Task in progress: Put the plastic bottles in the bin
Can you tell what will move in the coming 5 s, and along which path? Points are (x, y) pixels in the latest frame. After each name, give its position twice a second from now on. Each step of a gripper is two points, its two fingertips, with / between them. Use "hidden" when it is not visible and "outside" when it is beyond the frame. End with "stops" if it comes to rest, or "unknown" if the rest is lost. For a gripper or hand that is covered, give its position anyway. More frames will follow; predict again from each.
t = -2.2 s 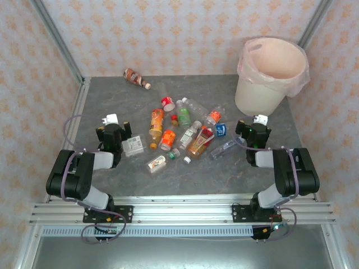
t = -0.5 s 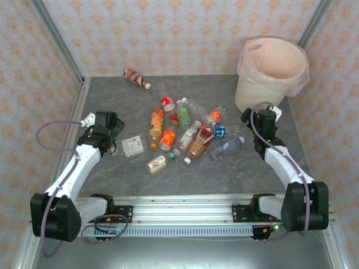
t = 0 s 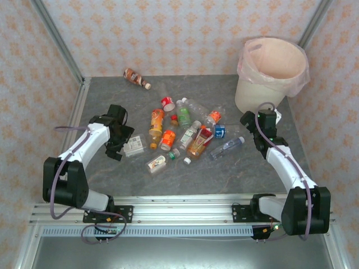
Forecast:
square clear bottle with white label: (131, 146) (131, 146) (128, 143) (131, 135) (153, 111) (183, 99) (192, 97) (195, 97) (199, 98) (236, 66) (269, 46)
robot's left gripper: (120, 156)/(129, 137) (122, 155)/(126, 136) (121, 154)/(124, 137) (115, 146)/(119, 131) (137, 113)/(146, 101) (174, 94)/(186, 86) (181, 96)/(193, 89) (183, 95)/(195, 89) (178, 89)/(195, 81) (161, 97)/(177, 87) (154, 105)/(171, 96)
robot's right gripper: (248, 116)/(264, 129) (248, 119)/(264, 131) (247, 120)/(263, 132) (242, 121)/(258, 132) (220, 113)/(234, 119) (191, 110)/(203, 109) (190, 105)/(202, 105) (193, 104)/(201, 104) (197, 104)/(206, 103) (237, 69)/(248, 71) (262, 49)/(272, 55)

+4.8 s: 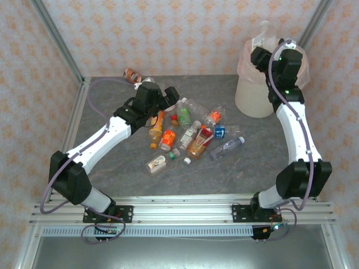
square clear bottle with white label: (264, 43) (277, 50) (271, 61) (271, 68) hidden hidden hidden hidden hidden hidden hidden
slim bluish clear bottle: (227, 148) (227, 148) (227, 148) (227, 148) (227, 148) (227, 148) (227, 148) (227, 148) (228, 150) (229, 152) (230, 154)
robot's left gripper: (157, 103)/(174, 93) (150, 109)/(168, 100) (143, 111)/(163, 103) (140, 115)/(159, 107) (139, 117)/(159, 109) (139, 121)/(158, 113) (140, 124)/(159, 115) (144, 124)/(162, 115) (147, 127)/(164, 118) stops
robot's right gripper: (257, 49)/(268, 54) (270, 55)/(280, 61) (265, 57)/(275, 63) (258, 61)/(267, 67) (255, 58)/(265, 66) (261, 53)/(273, 63) (264, 79)/(277, 93) (254, 121)/(262, 140) (233, 137)/(241, 154) (228, 143)/(236, 157) (230, 147)/(236, 158)

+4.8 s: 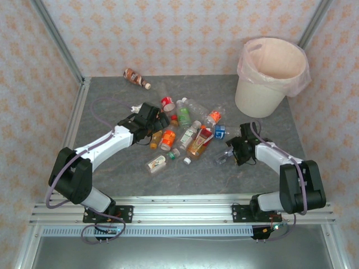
slim bluish clear bottle: (229, 154) (232, 155) (234, 150) (235, 131) (239, 93) (259, 61) (272, 55) (271, 62) hidden hidden hidden
robot's left gripper: (146, 129)/(163, 120) (146, 129)/(163, 120) (147, 130)/(164, 121) (148, 130)/(165, 120) (149, 129)/(165, 118) (144, 132)/(159, 120) (141, 134)/(156, 122) (134, 139)/(150, 127) (135, 151)/(154, 144) (141, 155)/(160, 153) (149, 155)/(169, 160)
robot's right gripper: (229, 146)/(235, 158) (230, 149)/(236, 158) (232, 148)/(237, 154) (234, 126)/(238, 132) (238, 86)/(241, 91) (258, 50)/(262, 56) (272, 45)/(278, 50) (265, 60)/(275, 63) (263, 61)/(277, 65) (263, 57)/(279, 62) (264, 52)/(284, 58)

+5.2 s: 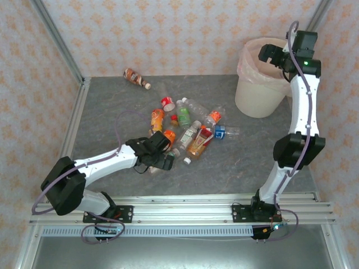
clear bottle with green neck band: (162, 161) hidden (165, 150) (186, 132) (203, 116) (204, 112) (206, 111) (207, 109) (219, 93) (245, 61) (269, 43)
robot's left gripper: (149, 157)/(168, 162) (152, 162)/(167, 170) (156, 163)/(166, 169) (181, 137)/(191, 142) (192, 122)/(201, 128) (196, 118)/(206, 124) (199, 117)/(209, 123) (199, 116)/(211, 121) (190, 112)/(209, 118) (170, 120)/(190, 119) (160, 123)/(180, 119)
robot's right gripper: (264, 53)/(284, 59) (265, 56)/(285, 64) (264, 57)/(283, 66) (254, 60)/(268, 72) (220, 84)/(234, 90) (206, 99)/(216, 102) (205, 99)/(211, 101) (207, 99)/(211, 100) (214, 86)/(219, 87) (247, 49)/(253, 53) (275, 34)/(280, 40)

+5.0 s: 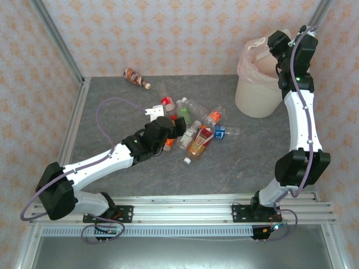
clear bottle with green neck band: (269, 43) (286, 58) (286, 66) (279, 74) hidden hidden hidden hidden hidden hidden hidden
robot's left gripper: (160, 123)/(180, 119) (156, 126)/(176, 121) (156, 128)/(176, 122) (153, 129)/(173, 123) (148, 132)/(168, 125) (147, 132)/(166, 124) (149, 133)/(167, 124) (153, 129)/(171, 120) stops
robot's right gripper: (275, 34)/(280, 40) (293, 43)/(300, 47) (286, 56)/(293, 58) (280, 53)/(294, 59) (275, 49)/(292, 59) (272, 50)/(291, 61) (235, 85)/(255, 84) (223, 121)/(237, 110) (220, 136)/(230, 122) (222, 141)/(231, 127) (221, 144)/(228, 130)

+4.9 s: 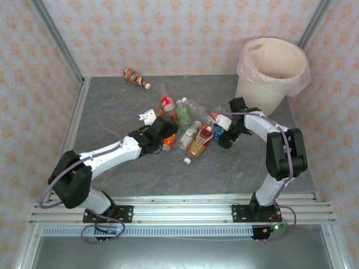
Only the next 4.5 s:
clear bottle with blue label: (224, 134) (223, 136) (227, 134) (226, 114) (226, 92) (243, 55) hidden hidden hidden (300, 55)
robot's left gripper: (153, 132)/(171, 122) (153, 132)/(171, 122) (153, 130)/(170, 121) (153, 130)/(170, 120) (153, 130)/(170, 120) (153, 131)/(170, 121) (150, 134)/(167, 123) (147, 133)/(164, 122) (147, 134)/(163, 123) (145, 135)/(162, 124)
robot's right gripper: (222, 144)/(231, 130) (222, 143)/(227, 132) (225, 140)/(230, 132) (221, 121)/(228, 115) (219, 95)/(229, 92) (237, 56)/(248, 56) (271, 45)/(281, 49) (284, 53)/(296, 55) (290, 57)/(302, 58) (291, 58)/(305, 59)

